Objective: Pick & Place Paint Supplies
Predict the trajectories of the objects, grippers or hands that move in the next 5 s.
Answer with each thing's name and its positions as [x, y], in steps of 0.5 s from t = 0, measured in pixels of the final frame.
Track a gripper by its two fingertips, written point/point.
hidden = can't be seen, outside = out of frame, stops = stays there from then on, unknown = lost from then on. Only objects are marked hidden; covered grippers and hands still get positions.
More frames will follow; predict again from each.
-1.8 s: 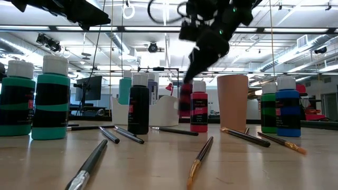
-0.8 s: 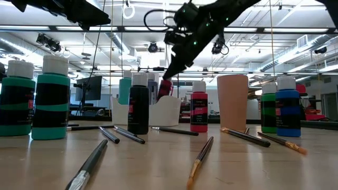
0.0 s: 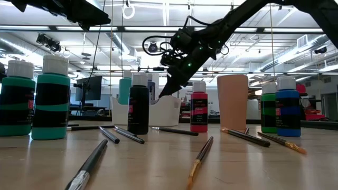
red paint bottle: [199, 107] [199, 107] [199, 107] [199, 107] [199, 107] [199, 107] [197, 103] [195, 99] [192, 95] [176, 88] [163, 84]
robot's left gripper: [110, 21]/[108, 17] [110, 21]/[108, 17] [110, 21]/[108, 17] [110, 21]/[108, 17] [111, 18]/[109, 13] [112, 27]/[109, 22] [118, 43]/[115, 38] stops
robot's right gripper: [160, 97]/[161, 97] [156, 93]/[158, 92] [156, 77]/[159, 77] [169, 75]/[170, 76] [178, 76]/[178, 77] [193, 81]/[192, 81] [198, 82]/[197, 84] [201, 90]/[199, 92] [184, 65]/[183, 69] [162, 46]/[162, 47] [164, 74]/[165, 75]

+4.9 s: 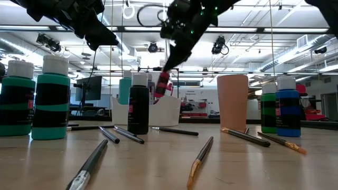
red paint bottle: [160, 107] [160, 107] [156, 107] [152, 107] stops
red paint bottle: [163, 82] [167, 99] [164, 104] [158, 107] stops
black paint bottle: [139, 105] [139, 105] [139, 105] [139, 105] [139, 105] [139, 105] [139, 105] [139, 103] [140, 101] [145, 100] [156, 100]
black and silver paintbrush: [129, 136] [130, 136] [130, 136] [130, 136] [130, 136] [130, 136] [130, 136] [129, 136] [127, 136] [125, 136] [122, 136]
robot's right gripper: [164, 71]/[165, 72] [169, 91]/[169, 91] [168, 97]/[168, 97] [164, 96]/[165, 96] [160, 75]/[162, 75] [146, 44]/[143, 48] [134, 40]/[129, 49] [136, 72]/[133, 77] [139, 78]/[137, 82] [142, 46]/[139, 51] [161, 65]/[161, 65]

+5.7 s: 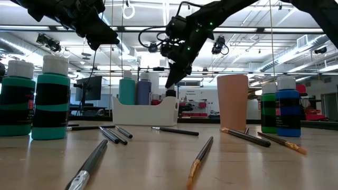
red paint bottle: [156, 108] [158, 108] [161, 108] stops
black paint bottle: [171, 100] [171, 103] [172, 105] [173, 108] stops
robot's left gripper: [119, 42]/[117, 36] [119, 42]/[117, 36] [119, 42]/[117, 36] [119, 42]/[117, 36] [119, 41]/[117, 36] [112, 27]/[105, 19] outside [102, 6]/outside [102, 6]/outside [102, 5]/outside [105, 5]/outside
robot's right gripper: [167, 87]/[168, 87] [170, 90]/[171, 91] [169, 97]/[171, 97] [169, 96]/[172, 96] [164, 78]/[167, 79] [149, 58]/[150, 61] [136, 26]/[134, 34] [210, 33]/[209, 40] [258, 37]/[255, 45] [284, 65]/[281, 71] [270, 77]/[262, 80]

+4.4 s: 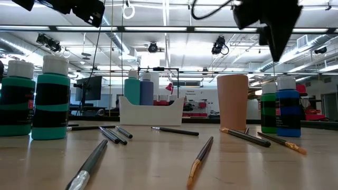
green paint bottle: [270, 108] [270, 108] [270, 108] [270, 108] [266, 106] [229, 84] [169, 56] [164, 94] [159, 105] [156, 108] [156, 108]
robot's right gripper: [280, 55]/[278, 62] [278, 77]/[270, 81] [271, 77]/[262, 80] [275, 86]/[266, 88] [273, 86]/[266, 88] [228, 65]/[221, 67] [178, 43]/[176, 42] [167, 83]/[166, 82] [164, 92]/[162, 91] [153, 90]/[152, 88] [158, 88]/[158, 84]

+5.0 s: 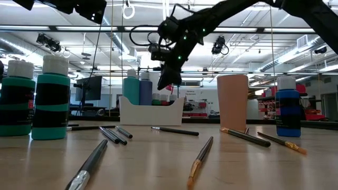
blue paint bottle: [288, 107] [288, 107] [288, 107] [288, 107] [287, 107] [287, 107] [288, 107] [284, 107] [284, 107] [277, 104] [234, 93]
orange-bristled paintbrush: [283, 142] [283, 142] [283, 142] [283, 142] [283, 142] [283, 142] [283, 142] [283, 142] [283, 142] [279, 142] [262, 142]
robot's left gripper: [105, 5]/outside [106, 4]/outside [105, 4]/outside [106, 3]/outside outside stops
robot's right gripper: [158, 88]/[158, 84] [169, 59]/[170, 60] [199, 35]/[197, 41] [259, 42]/[250, 52] [285, 77]/[272, 79] [285, 77]/[272, 79] [302, 91]/[288, 93] [294, 90]/[281, 92] [288, 89]/[275, 91] [284, 88]/[276, 91] [243, 78]/[236, 82]

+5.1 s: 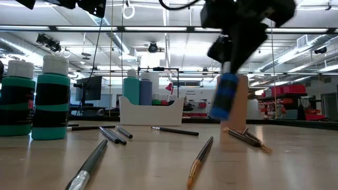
red paint bottle: [163, 108] [163, 108] [163, 108] [164, 108] [166, 108] [170, 108] [175, 108] [179, 108] stops
black paint bottle: [173, 108] [173, 108] [173, 108] [173, 108] [174, 108] hidden hidden hidden [190, 108] stops
green paint bottle: [156, 108] [156, 108] [156, 108] [157, 108] [158, 108] [163, 108] [168, 108] [172, 108] stops
blue paint bottle: [225, 91] [167, 45] [175, 79] [176, 96] [178, 99] [180, 100] [181, 101] [182, 102] [180, 101] stops
white plastic caddy: [151, 111] [151, 111] [151, 111] [151, 111] [154, 111] [158, 112] [161, 112] [164, 112] stops
teal paint bottle: [131, 97] [131, 97] [131, 97] [131, 97] [133, 97] [138, 96] [142, 96] [145, 96] stops
purple paint bottle: [145, 98] [145, 98] [145, 98] [145, 98] [147, 98] [152, 98] [156, 97] [160, 97] stops
peach plastic cup: [233, 103] [233, 103] [233, 103] [233, 103] [234, 103] [241, 103] [247, 102] [252, 101] stops
orange-bristled paintbrush: [258, 142] [258, 142] [258, 142] [258, 142] [261, 142] [275, 143] [288, 144] [301, 144] [313, 144] stops
thin black-handled paintbrush: [245, 131] [245, 131] [245, 131] [245, 131] [245, 131] [250, 132] [254, 132] [257, 132] stops
robot's right gripper: [230, 72]/[223, 76] [178, 36]/[173, 36] [180, 72]/[177, 70] [184, 91]/[179, 88] [192, 96]/[186, 93] [194, 96]/[187, 94] [190, 94]/[183, 91] [192, 96]/[185, 93] [191, 96]/[183, 93] [187, 95]/[179, 91] [179, 91]/[171, 86]

